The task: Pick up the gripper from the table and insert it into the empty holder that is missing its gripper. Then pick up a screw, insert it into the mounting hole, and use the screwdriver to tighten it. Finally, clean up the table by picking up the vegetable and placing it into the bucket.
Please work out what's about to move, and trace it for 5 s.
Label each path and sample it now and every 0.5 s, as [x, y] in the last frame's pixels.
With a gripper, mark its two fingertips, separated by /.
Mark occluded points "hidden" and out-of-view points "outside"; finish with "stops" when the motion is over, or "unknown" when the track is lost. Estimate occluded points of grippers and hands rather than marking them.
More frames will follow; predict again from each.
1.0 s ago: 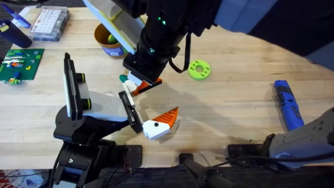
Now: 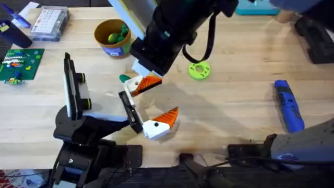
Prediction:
right gripper: [145, 63]/[148, 60] [139, 74]/[142, 71] [139, 75]/[143, 72] [138, 76]/[141, 73] [138, 77]/[141, 74] [137, 80]/[140, 77] [135, 80]/[138, 77] [132, 80]/[135, 77] [133, 81]/[136, 77] stops

